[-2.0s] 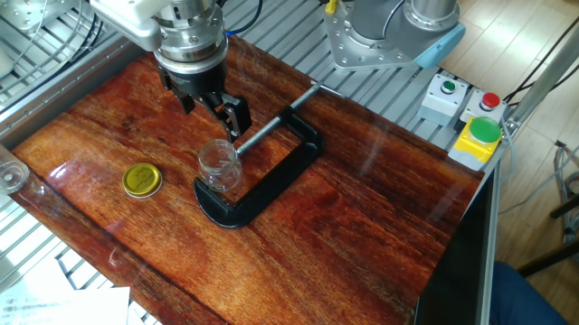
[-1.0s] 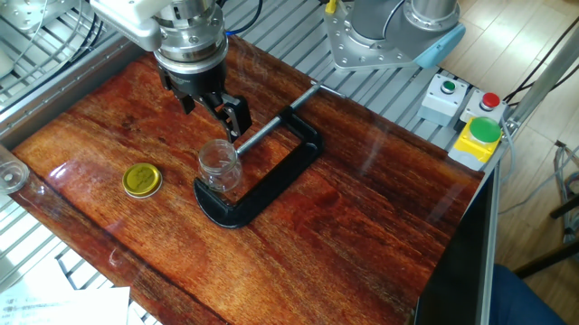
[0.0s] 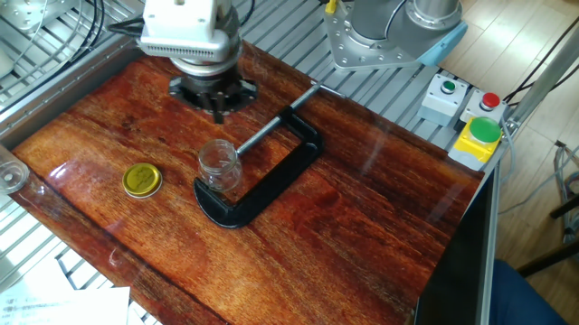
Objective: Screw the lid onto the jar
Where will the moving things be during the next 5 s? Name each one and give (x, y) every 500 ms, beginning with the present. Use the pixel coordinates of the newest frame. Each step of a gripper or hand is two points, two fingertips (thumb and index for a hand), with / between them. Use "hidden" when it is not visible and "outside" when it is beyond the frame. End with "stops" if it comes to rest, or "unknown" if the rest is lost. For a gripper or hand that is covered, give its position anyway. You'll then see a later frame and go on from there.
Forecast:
gripper: (221, 116)/(220, 116) (182, 117)/(182, 117) (169, 131)/(168, 131) (167, 135)/(167, 135) (169, 125)/(168, 125) (175, 121)/(174, 122) (176, 117)/(175, 117) (163, 128)/(162, 128) (130, 150)/(129, 150) (148, 146)/(113, 154) (158, 148)/(124, 159)

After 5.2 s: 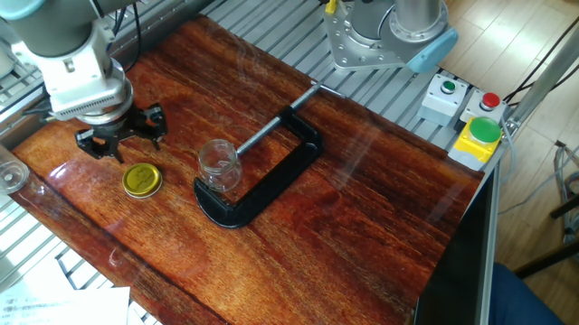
gripper: (157, 147)/(124, 158) (147, 150)/(130, 155) (153, 147)/(127, 155) (156, 153)/(123, 165) (156, 164)/(124, 177) (162, 169)/(125, 188) (164, 172)/(128, 192) stops

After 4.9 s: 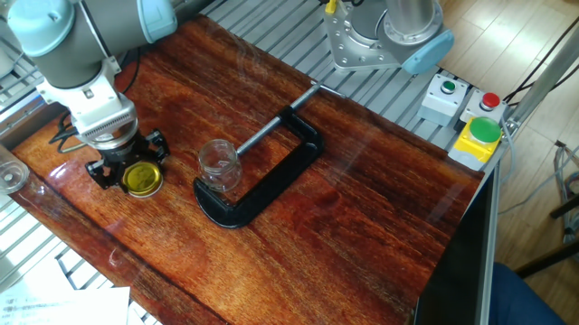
gold metal jar lid: (143, 179) (142, 175) (142, 168) (150, 147) (169, 130) (181, 130) (184, 131) (184, 133) (190, 135) (206, 137) (212, 143)
hand on the right: outside outside outside outside outside outside (463, 262)/(451, 259) (444, 248)/(433, 245) (417, 227)/(407, 224) (420, 227)/(411, 224) (412, 227)/(402, 223)
gripper: (161, 172)/(130, 189) (160, 171)/(132, 186) (159, 163)/(131, 176) (166, 140)/(139, 151) (185, 127)/(160, 134) (200, 131)/(175, 133) (203, 133)/(182, 132) (198, 134)/(176, 132) (198, 136)/(177, 132) (223, 140)/(204, 135) (234, 145)/(215, 142)

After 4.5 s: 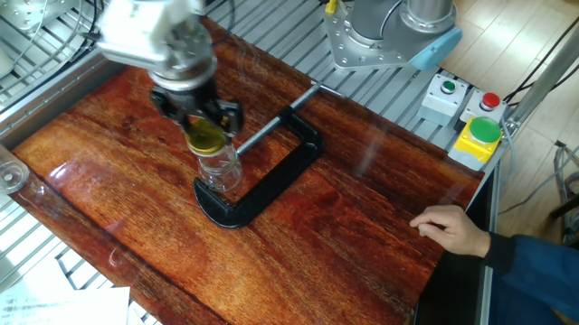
gold metal jar lid: (206, 137) (212, 143) (218, 149) (218, 149) (216, 149) (215, 152) stops
hand on the left: outside outside (370, 243)/(344, 246) (341, 231)/(319, 234) (301, 216)/(283, 219) (287, 211)/(259, 212) (245, 183)/(202, 187) (241, 181)/(200, 179) stops
hand on the right: (420, 227)/(411, 224) (412, 227)/(402, 223) (403, 227)/(393, 223) (364, 220)/(354, 214) (309, 206)/(299, 196) (289, 183)/(276, 163) (266, 166)/(258, 142) (243, 172)/(245, 146) (238, 173)/(242, 147) stops
gripper: (219, 139)/(199, 134) (233, 144)/(215, 140) (231, 151)/(214, 149) (231, 152)/(213, 150) (229, 152)/(211, 150) (228, 153)/(210, 151) (227, 155)/(210, 154) (229, 156)/(210, 154) (236, 155)/(202, 153) (243, 154)/(196, 154) (244, 153)/(197, 153)

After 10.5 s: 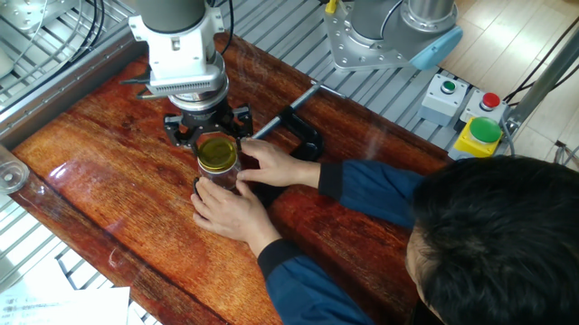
gripper: (240, 146)/(201, 151) (240, 146)/(202, 152) (237, 143)/(199, 150) (237, 142)/(198, 150) (237, 144)/(198, 152) (238, 147)/(199, 154) (235, 150)/(204, 155) (228, 152)/(206, 154) (223, 151)/(202, 152) (221, 156)/(200, 153) (222, 158)/(201, 154)

